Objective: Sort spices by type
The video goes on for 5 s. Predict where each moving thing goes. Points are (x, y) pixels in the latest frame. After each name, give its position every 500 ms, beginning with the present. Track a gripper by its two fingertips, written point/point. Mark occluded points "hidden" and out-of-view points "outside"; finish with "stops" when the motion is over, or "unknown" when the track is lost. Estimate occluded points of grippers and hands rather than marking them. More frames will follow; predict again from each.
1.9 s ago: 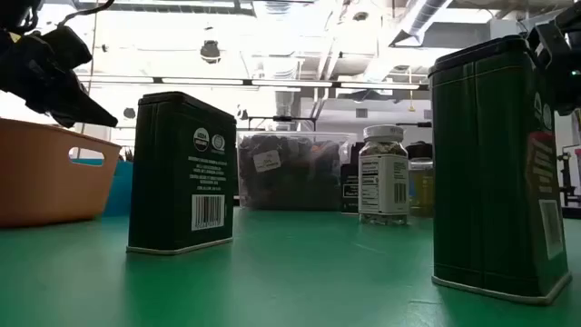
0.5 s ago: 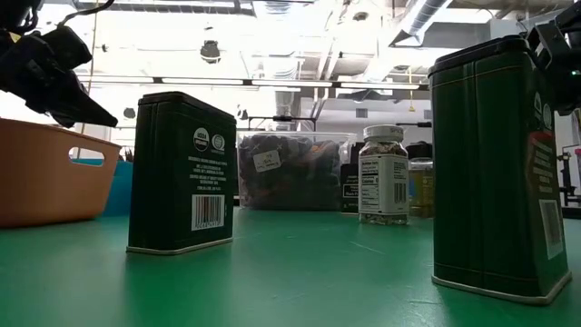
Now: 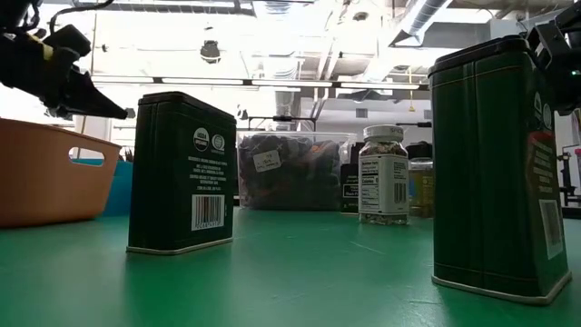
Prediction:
yellow spice jar with black lid: (420, 180) (420, 180) (420, 180) (420, 180) (420, 180) (420, 180) (420, 180) (420, 180) (388, 147) (347, 107) (307, 66)
robot's left gripper: (128, 116)/(128, 116) (134, 103)/(134, 103) (144, 62)/(144, 62) (141, 63)/(141, 63) (143, 49)/(143, 49) (152, 24)/(156, 10) (164, 8)/outside (169, 2)/outside (169, 2)/outside (169, 1)/outside (159, 9)/outside
robot's right gripper: (450, 104)/(449, 106) (448, 97)/(447, 100) (447, 49)/(446, 53) (417, 29)/(417, 32) (426, 54)/(427, 61) (434, 73)/(432, 90) (423, 125)/(419, 134) (426, 162)/(423, 166) (417, 162)/(415, 165) (385, 119)/(384, 126) (309, 44)/(311, 56)

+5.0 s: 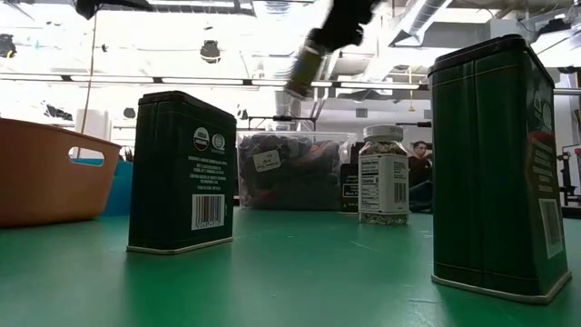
yellow spice jar with black lid: (307, 66) (282, 62) (258, 57) (243, 53) (241, 52) (240, 52) (197, 74) hidden hidden hidden hidden
robot's left gripper: (159, 9)/outside (184, 50)/(194, 38) (214, 55)/(226, 51) (238, 44)/(250, 39) (247, 48)/(257, 45) (246, 50)/(253, 47) (201, 75)/(208, 73) (172, 123)/(182, 122) (166, 139)/(177, 138) (174, 155)/(188, 153) (181, 167)/(196, 166)
robot's right gripper: (309, 44)/(311, 56) (255, 33)/(263, 48) (252, 32)/(264, 50) (248, 27)/(260, 46) (247, 25)/(260, 45) (242, 18)/(257, 43) (279, 9)/(296, 37) outside/(300, 22) outside/(303, 20) stops

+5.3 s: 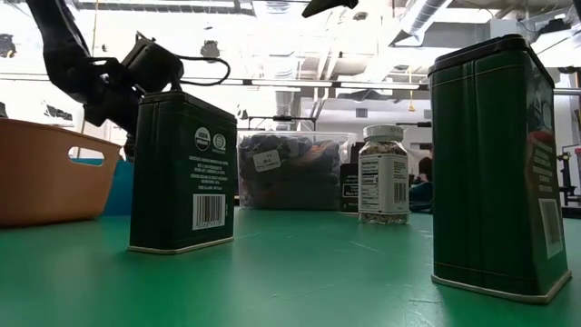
robot's left gripper: (190, 162)/(207, 163) (185, 167)/(205, 167) (185, 136)/(205, 134) (208, 106)/(216, 93) (215, 95)/(218, 74) outside outside outside outside outside outside
robot's right gripper: outside/(302, 17) outside/(302, 16) outside/(302, 16) (319, 12)/(329, 35) (352, 26)/(360, 47) (370, 37)/(378, 54) (367, 39)/(376, 55) (364, 37)/(374, 54) (363, 37)/(372, 53) stops

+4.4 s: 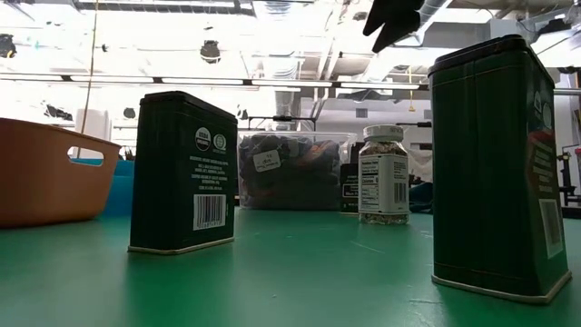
olive-green spice jar: hidden hidden hidden hidden hidden (121, 77) (147, 113) hidden hidden hidden hidden
robot's left gripper: outside outside outside outside outside (123, 60)/(130, 54) (148, 114)/(153, 113) (152, 157)/(156, 158) (159, 158)/(165, 160) (180, 112)/(186, 107) (167, 80)/(160, 56)
robot's right gripper: (363, 37)/(372, 53) (360, 35)/(369, 52) (359, 35)/(370, 52) (355, 32)/(366, 49) (354, 31)/(366, 49) (344, 19)/(356, 40) (340, 8)/(353, 33) (340, 1)/(353, 30) outside/(356, 29) (343, 5)/(357, 33) (347, 15)/(357, 40)

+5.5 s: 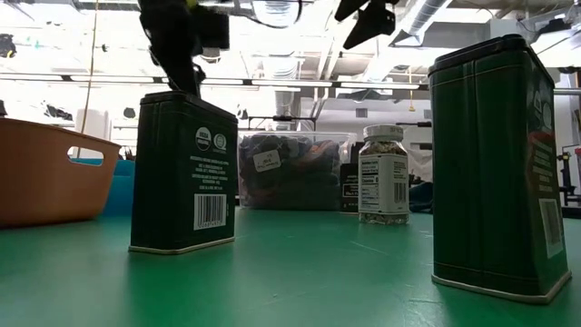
white-labeled spice bottle: hidden hidden hidden hidden hidden (94, 120) (58, 153) hidden hidden hidden hidden
robot's left gripper: (203, 119)/(199, 106) (220, 142)/(214, 130) (227, 160)/(219, 151) (219, 161)/(214, 155) (192, 99)/(190, 86) (95, 99)/(93, 88) (67, 153)/(66, 150) (95, 130)/(95, 122) (224, 107)/(224, 87) (336, 93)/(339, 64) (391, 119)/(400, 89)
robot's right gripper: (336, 22)/(345, 50) (347, 11)/(357, 43) (345, 14)/(356, 44) (345, 15)/(356, 44) (343, 25)/(354, 50) (333, 25)/(345, 49) (330, 21)/(342, 46) (333, 24)/(345, 48) (380, 44)/(389, 63) (412, 27)/(423, 51) (468, 24)/(481, 45)

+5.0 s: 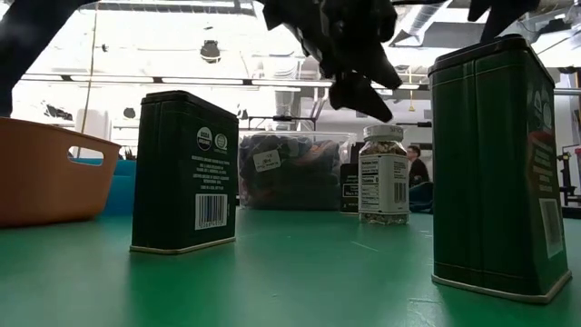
clear spice bottle with white lid: (383, 175) (383, 175) (379, 174) (321, 120) (255, 67) (205, 101) (155, 136) (120, 160) (108, 169) stops
robot's left gripper: (391, 119)/(400, 89) (397, 146)/(408, 129) (388, 160)/(396, 151) (336, 105)/(341, 95) (272, 58)/(273, 49) (190, 62)/(190, 53) (150, 114)/(154, 111) (137, 149)/(141, 148) (124, 157)/(130, 155) (147, 108)/(149, 93) (101, 40)/outside
robot's right gripper: (468, 24)/(481, 45) (496, 21)/(500, 43) (494, 22)/(499, 43) (452, 26)/(460, 46) (418, 27)/(430, 44) (403, 24)/(416, 42) (388, 18)/(404, 37) (388, 18)/(404, 38) (388, 17)/(404, 38) (388, 21)/(403, 41) (376, 55)/(389, 67)

